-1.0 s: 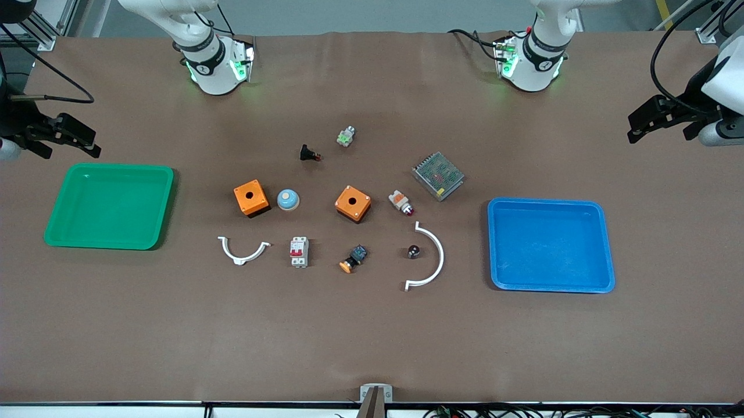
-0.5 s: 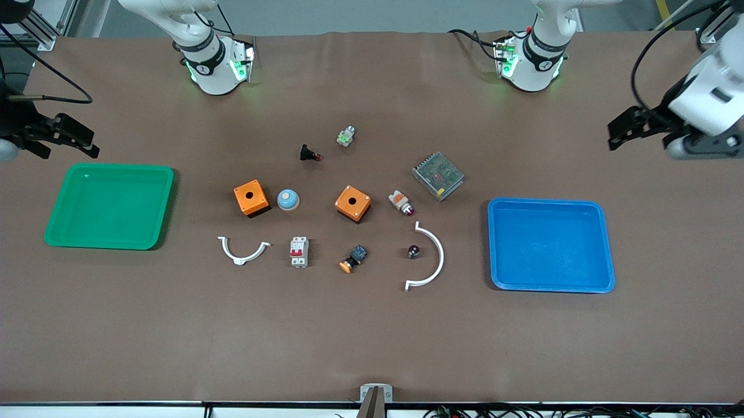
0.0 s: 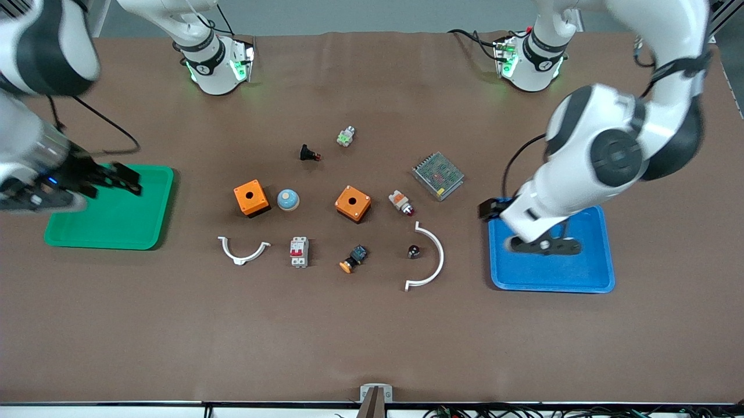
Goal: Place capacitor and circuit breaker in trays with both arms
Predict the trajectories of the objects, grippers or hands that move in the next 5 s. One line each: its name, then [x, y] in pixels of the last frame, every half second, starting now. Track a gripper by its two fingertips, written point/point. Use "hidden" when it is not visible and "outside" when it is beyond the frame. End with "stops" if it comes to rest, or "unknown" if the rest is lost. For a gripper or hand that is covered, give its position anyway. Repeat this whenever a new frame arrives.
white and red circuit breaker: [299, 252] [299, 252] [299, 252] [299, 252] [299, 254] [297, 257] [235, 247] [169, 225] [126, 217] [110, 209] [107, 208]
small black cylindrical capacitor: [414, 251] [414, 251] hidden hidden hidden hidden hidden hidden hidden [516, 265] [538, 256]
robot's left gripper: [484, 220]/[524, 222] [415, 250]/[449, 248] [400, 249]/[429, 246] [404, 249]/[424, 247] [402, 255]/[419, 254] [402, 255]/[418, 253] [402, 254]/[417, 252] [404, 254]/[415, 252] [425, 260]/[437, 258] [522, 273]/[535, 272] [550, 258]/[562, 256]
robot's right gripper: [100, 196]/[141, 193] [183, 222]/[220, 216] [257, 231]/[291, 227] [281, 247]/[313, 245] [282, 252]/[311, 251] [297, 254]/[310, 254] [231, 242]/[246, 244] [162, 223]/[177, 223] [119, 215]/[133, 214] [102, 206]/[116, 206] [99, 206]/[111, 206]

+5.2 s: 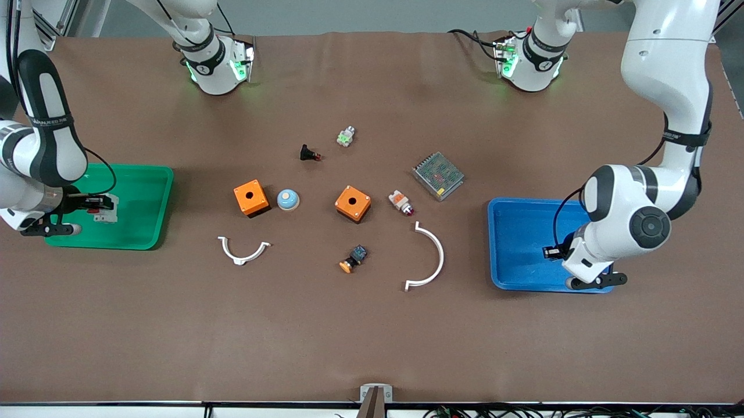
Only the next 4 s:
robot's left gripper: [548, 256]/[560, 255] [542, 252]/[553, 250] [545, 258]/[573, 254] [596, 249]/[638, 243] [637, 191]/[688, 184] [634, 142]/[684, 136] [622, 118]/[671, 113] [612, 116]/[662, 112] [610, 116]/[659, 112]
robot's right gripper: [98, 207]/[111, 206] [104, 206]/[116, 206] [102, 208]/[121, 207] [66, 221]/[100, 216] [95, 219]/[134, 216] [75, 202]/[117, 202] [57, 209]/[103, 210] [54, 207]/[99, 208] [51, 185]/[96, 186]

